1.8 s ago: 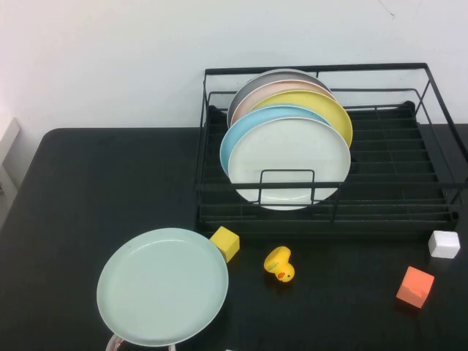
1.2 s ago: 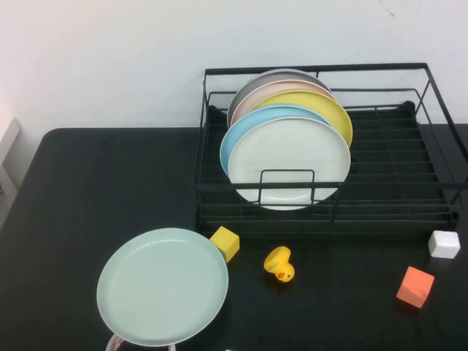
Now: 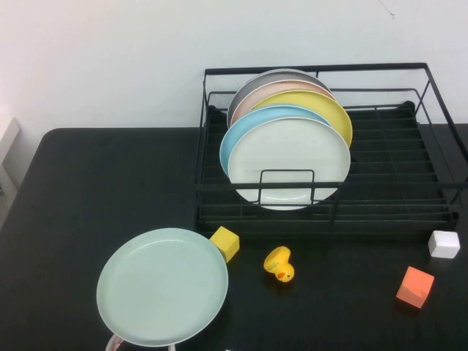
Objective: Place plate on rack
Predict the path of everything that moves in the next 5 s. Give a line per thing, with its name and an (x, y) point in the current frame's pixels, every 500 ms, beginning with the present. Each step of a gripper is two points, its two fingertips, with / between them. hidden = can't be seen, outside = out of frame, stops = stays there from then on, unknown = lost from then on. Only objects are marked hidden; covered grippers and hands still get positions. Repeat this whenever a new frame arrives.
mint green plate: (162, 287) (162, 287) (162, 287) (162, 287) (167, 287) (177, 290) (188, 270) (199, 233) (220, 205) (257, 196) (297, 206)
yellow cube: (224, 244) (224, 244) (224, 244) (224, 244) (228, 244) (236, 246) hidden hidden hidden hidden hidden
robot's left gripper: outside (15, 324)/(15, 324) (1, 321)/(44, 315) (64, 331)/(107, 317) (93, 329)/(126, 313) (123, 314)/(125, 313) (118, 275)/(119, 275) (107, 227)/(108, 227) (148, 189)/(148, 190) (157, 161)/(158, 161) (224, 174)/(224, 175)
robot's right gripper: outside outside outside outside outside outside outside outside (451, 223)/outside (394, 153)/(402, 125) (383, 150)/(400, 121)

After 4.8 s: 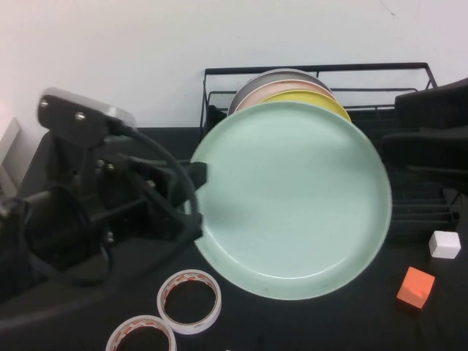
mint green plate: (288, 201) (311, 214) (328, 204) (339, 159) (342, 117) (310, 102) (289, 130) (292, 138) (293, 154) (294, 177) (295, 177)
robot's left gripper: (206, 170)/(206, 170) (230, 177)/(230, 177) (251, 181)/(251, 181) (236, 167)/(270, 184) (103, 119)/(109, 120) (93, 237)/(93, 237) stops
robot's right gripper: (381, 145)/(394, 116) (378, 165)/(394, 140) (362, 192)/(366, 184) (367, 180)/(370, 174) (380, 75)/(384, 65) (333, 85)/(335, 77) (301, 114)/(302, 106) (307, 122)/(308, 114) (308, 126)/(313, 104) (345, 45)/(346, 43) outside

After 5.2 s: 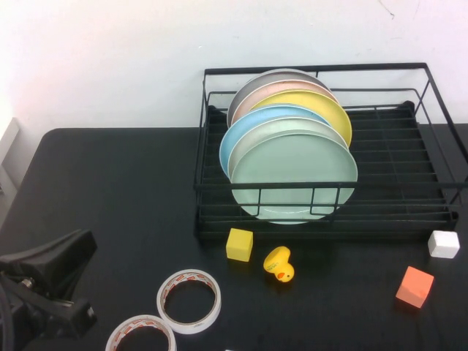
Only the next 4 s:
robot's left gripper: (92, 240)/(92, 240) (92, 240)/(92, 240) (92, 240)/(92, 240) (92, 240)/(92, 240) (94, 240)/(94, 240) (95, 241)/(95, 241) (70, 235)/(70, 235) (37, 273)/(37, 273) outside

